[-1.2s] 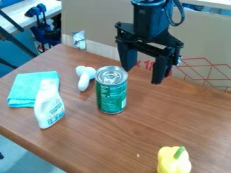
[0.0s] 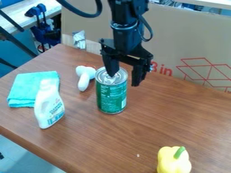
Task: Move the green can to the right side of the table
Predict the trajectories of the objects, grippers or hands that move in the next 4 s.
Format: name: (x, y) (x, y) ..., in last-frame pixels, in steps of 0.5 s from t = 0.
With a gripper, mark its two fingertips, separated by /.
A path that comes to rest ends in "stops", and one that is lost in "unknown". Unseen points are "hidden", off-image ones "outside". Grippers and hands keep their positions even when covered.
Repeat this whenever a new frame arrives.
green can: (112, 90) (112, 90) (112, 90) (112, 90) (112, 90) (112, 90) (121, 92) (162, 97) (183, 100)
black robot gripper: (112, 76)/(135, 86) (104, 77)/(128, 86) (97, 79)/(121, 87) (96, 77)/(120, 84) (99, 76)/(121, 82) (99, 80)/(119, 84) (113, 81)/(135, 83) (156, 84)/(182, 88) (178, 86)/(204, 91)

